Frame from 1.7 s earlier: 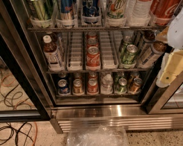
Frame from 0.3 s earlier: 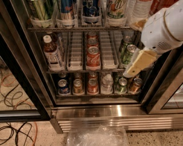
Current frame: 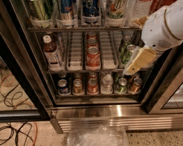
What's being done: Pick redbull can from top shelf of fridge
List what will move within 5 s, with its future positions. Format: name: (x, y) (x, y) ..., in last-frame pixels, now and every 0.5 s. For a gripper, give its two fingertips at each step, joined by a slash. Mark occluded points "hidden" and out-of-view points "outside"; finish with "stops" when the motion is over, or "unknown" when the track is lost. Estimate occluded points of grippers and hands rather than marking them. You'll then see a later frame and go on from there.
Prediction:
robot gripper with yellow padded fingers: (125, 73)/(132, 23) (121, 71)/(128, 21) (110, 66)/(115, 15) (98, 63)/(100, 9) (90, 64)/(92, 11) (77, 63)/(77, 9) (71, 56)/(70, 1) (70, 58)/(70, 1) (65, 60)/(69, 3) (62, 62)/(68, 5) (60, 58)/(70, 2)

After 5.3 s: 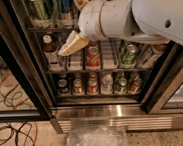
robot gripper with yellow padded fingers: (59, 54)/(73, 0) (59, 52)/(73, 0) (58, 47)/(73, 0) (56, 47)/(72, 0) (57, 44)/(73, 0) (56, 42)/(74, 0) (54, 42)/(73, 0) (47, 45)/(67, 0) (44, 44)/(65, 0) (44, 39)/(66, 0) (44, 32)/(68, 0)

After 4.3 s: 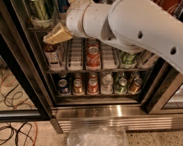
robot gripper with yellow padded fingers: (44, 41)/(65, 0) (44, 34)/(67, 0) (44, 27)/(69, 0) (39, 23)/(66, 0) (36, 23)/(63, 0) (38, 23)/(66, 0) (43, 23)/(71, 0) (48, 23)/(76, 0) (50, 25)/(78, 0) (50, 29)/(78, 0) (50, 33)/(78, 0)

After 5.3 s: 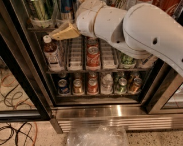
blue and silver Red Bull can: (67, 12) (67, 12) (67, 12) (66, 12) (64, 11) (62, 10) (60, 9) (59, 8) (59, 8) stops
robot gripper with yellow padded fingers: (49, 35)/(77, 0) (49, 36)/(76, 0) (49, 38)/(76, 0) (43, 35)/(70, 0) (45, 27)/(67, 0) (48, 18)/(64, 0) (49, 15)/(62, 0) (50, 13)/(61, 0) (49, 11)/(61, 0) (48, 9)/(63, 0) (48, 7)/(64, 0)

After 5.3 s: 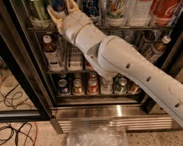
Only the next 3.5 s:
blue and silver Red Bull can: (59, 7) (57, 5) (55, 3) (54, 5) (55, 18) (54, 21) (53, 25) (57, 41)
robot gripper with yellow padded fingers: (48, 7)/(64, 0) (43, 4)/(60, 0) (39, 2)/(57, 0) (38, 7)/(55, 1) (48, 29)/(59, 3) (47, 34)/(58, 7) (46, 39)/(57, 11) (52, 57)/(59, 29)

